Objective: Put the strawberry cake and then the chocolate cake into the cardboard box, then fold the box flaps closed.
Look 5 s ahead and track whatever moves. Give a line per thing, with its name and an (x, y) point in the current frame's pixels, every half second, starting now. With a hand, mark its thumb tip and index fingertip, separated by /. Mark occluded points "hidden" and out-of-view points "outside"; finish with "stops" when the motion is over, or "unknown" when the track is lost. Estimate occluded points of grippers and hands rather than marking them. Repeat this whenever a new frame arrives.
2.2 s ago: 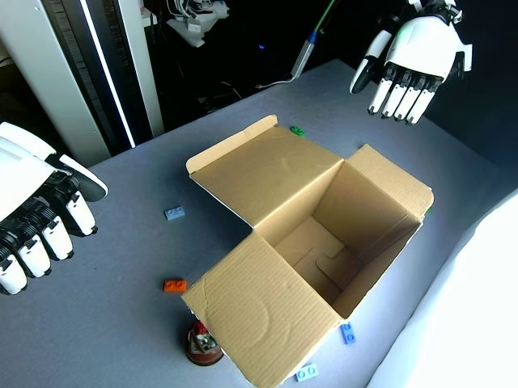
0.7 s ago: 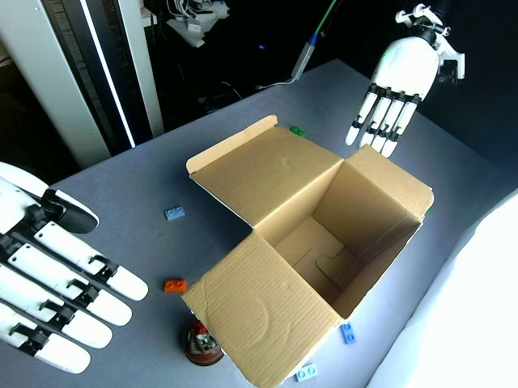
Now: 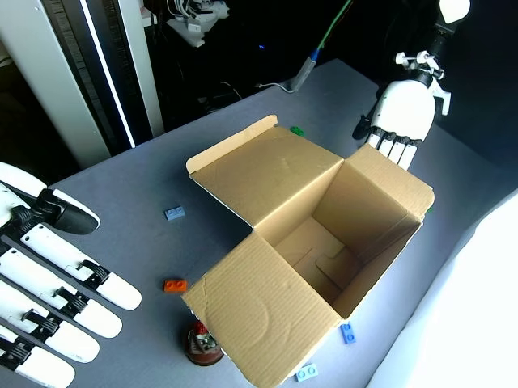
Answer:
left robot hand: (98, 225)/(139, 302) (98, 224)/(140, 301) (100, 220)/(142, 297) (100, 220)/(142, 297) (101, 220)/(143, 296) (101, 219)/(144, 295) (102, 218)/(144, 295) (102, 217)/(144, 295) (103, 217)/(144, 293) stops
right robot hand: (355, 137)/(359, 165) (348, 150)/(356, 180) (349, 160)/(358, 188) (353, 165)/(360, 189) (351, 164)/(358, 188) (350, 164)/(355, 186) (354, 163)/(359, 186) (371, 162)/(377, 185) (396, 157)/(404, 178) (420, 148)/(430, 166) (419, 140)/(428, 156)

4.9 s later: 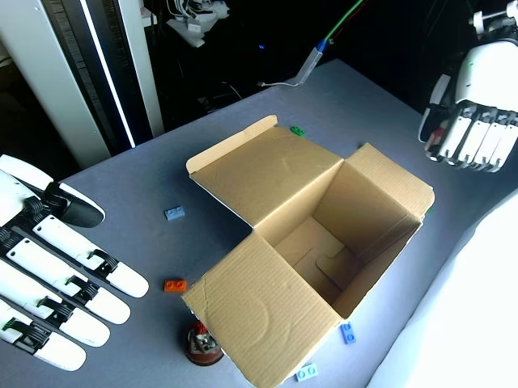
strawberry cake: (445, 137) (431, 137) (418, 151) (399, 183) (362, 231) (325, 246) (304, 251) stops
left robot hand: (104, 217)/(146, 289) (103, 217)/(146, 289) (104, 217)/(146, 289) (104, 216)/(147, 289) (106, 215)/(149, 287) (120, 212)/(166, 286) (133, 229)/(174, 320) (149, 267)/(179, 379) (171, 283)/(207, 384) (181, 291)/(235, 377) (193, 291)/(246, 384)
right robot hand: (422, 141)/(431, 157) (407, 138)/(410, 155) (390, 149)/(382, 168) (372, 176)/(356, 203) (347, 206)/(331, 246) (330, 189)/(333, 260) (333, 165)/(361, 255) (361, 144)/(407, 222) (378, 126)/(417, 187) (368, 120)/(400, 174) (354, 118)/(379, 167)

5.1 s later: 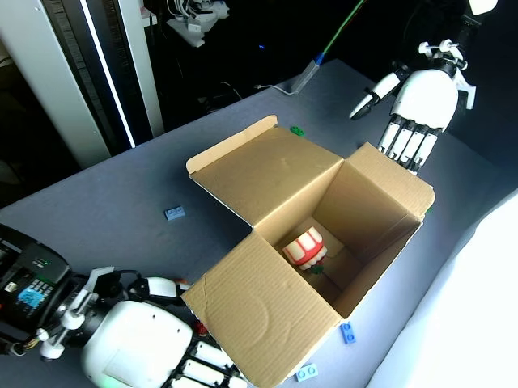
chocolate cake: (205, 344) (205, 344) (204, 341) (184, 340) (165, 340) (193, 289) hidden hidden hidden hidden hidden
left robot hand: (195, 291)/(247, 386) (197, 297)/(250, 386) (197, 314)/(233, 365) (180, 316)/(216, 365) (164, 318)/(199, 365) (194, 273)/(240, 309) (260, 221)/(306, 243) (297, 204)/(335, 219) (315, 202)/(347, 216) (333, 199)/(359, 212) (315, 200)/(347, 227)
right robot hand: (350, 118)/(375, 167) (339, 121)/(365, 163) (339, 123)/(366, 165) (338, 124)/(366, 165) (338, 124)/(365, 166) (337, 124)/(365, 166) (336, 125)/(364, 166) (336, 125)/(363, 166) (335, 125)/(363, 166) (334, 125)/(363, 166) (339, 124)/(369, 165)

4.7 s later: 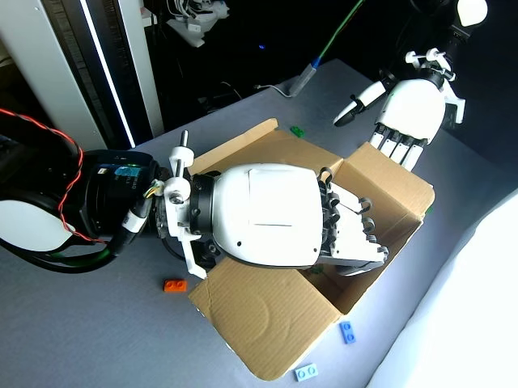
cardboard box: (306, 244) (307, 244) (307, 244) (308, 243) (303, 246) (302, 247) (301, 247) (306, 243) (311, 239) (316, 237) (311, 230)
left robot hand: (340, 198)/(364, 211) (298, 201)/(336, 238) (257, 203)/(308, 264) (210, 205)/(271, 296) (154, 255)/(198, 344) (160, 264)/(200, 338) (191, 260)/(222, 336) (216, 242)/(251, 306) (239, 222)/(280, 268) (255, 205)/(303, 237) (233, 211)/(294, 271)
right robot hand: (334, 124)/(363, 166) (342, 124)/(373, 165) (349, 123)/(384, 164) (357, 121)/(395, 162) (345, 125)/(377, 186) (321, 129)/(343, 195) (315, 137)/(332, 200) (332, 138)/(355, 198) (354, 136)/(385, 196) (372, 133)/(408, 192) (353, 118)/(373, 174)

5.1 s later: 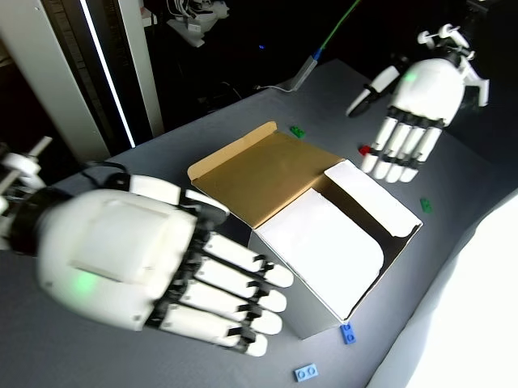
cardboard box: (310, 228) (310, 227) (310, 227) (315, 230) (324, 234) (333, 239) (335, 247) stops
left robot hand: (228, 213)/(292, 280) (132, 232)/(168, 323) (111, 230)/(145, 319) (103, 230)/(134, 322) (102, 231)/(131, 332) (102, 233)/(128, 341) (101, 234)/(125, 344) (100, 236)/(126, 344) (101, 236)/(123, 341) (102, 235)/(108, 327) (104, 233)/(94, 312)
right robot hand: (348, 115)/(365, 171) (319, 108)/(325, 164) (291, 99)/(291, 150) (282, 96)/(282, 147) (285, 96)/(289, 151) (288, 95)/(296, 156) (291, 119)/(307, 185) (301, 146)/(322, 214) (306, 142)/(327, 208) (324, 126)/(343, 180) (342, 109)/(359, 152)

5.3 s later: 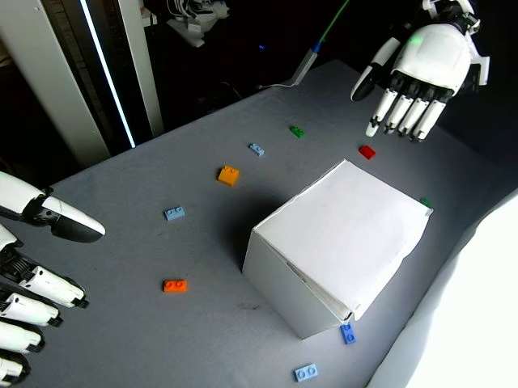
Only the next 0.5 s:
left robot hand: (104, 233)/(86, 303) (104, 234)/(88, 291)
right robot hand: (353, 99)/(369, 135) (349, 97)/(364, 123)

